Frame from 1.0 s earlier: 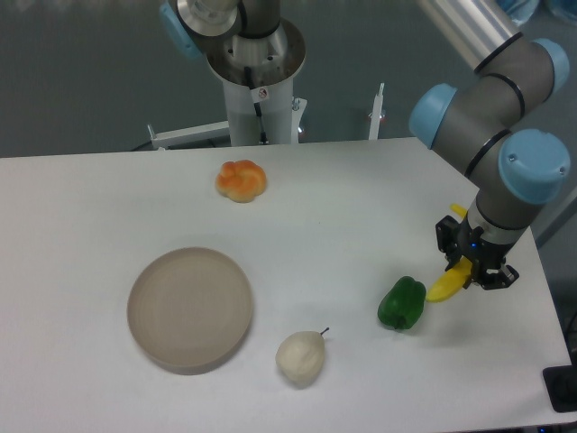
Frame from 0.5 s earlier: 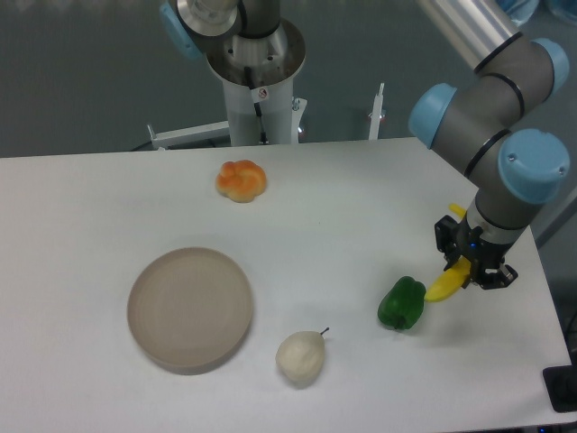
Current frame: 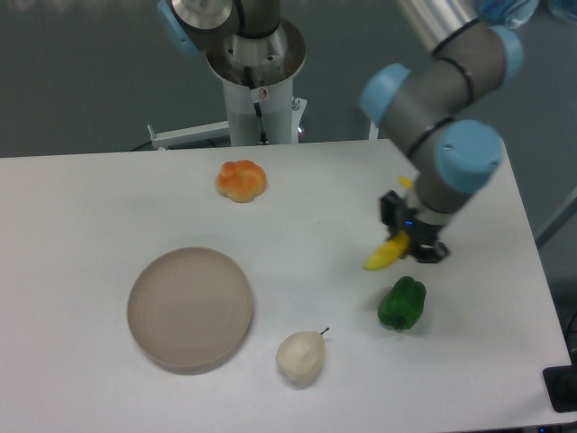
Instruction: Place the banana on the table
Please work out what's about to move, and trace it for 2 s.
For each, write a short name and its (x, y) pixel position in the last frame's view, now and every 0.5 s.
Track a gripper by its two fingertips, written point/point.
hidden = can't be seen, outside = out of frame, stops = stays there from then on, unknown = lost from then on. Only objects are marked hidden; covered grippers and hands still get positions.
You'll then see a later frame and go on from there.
yellow banana: (403, 233) (327, 224) (309, 226) (300, 224) (300, 224)
gripper: (400, 248)/(400, 248) (318, 235)/(318, 235) (303, 242)/(296, 232) (319, 254)/(291, 219) (391, 278)/(353, 244)

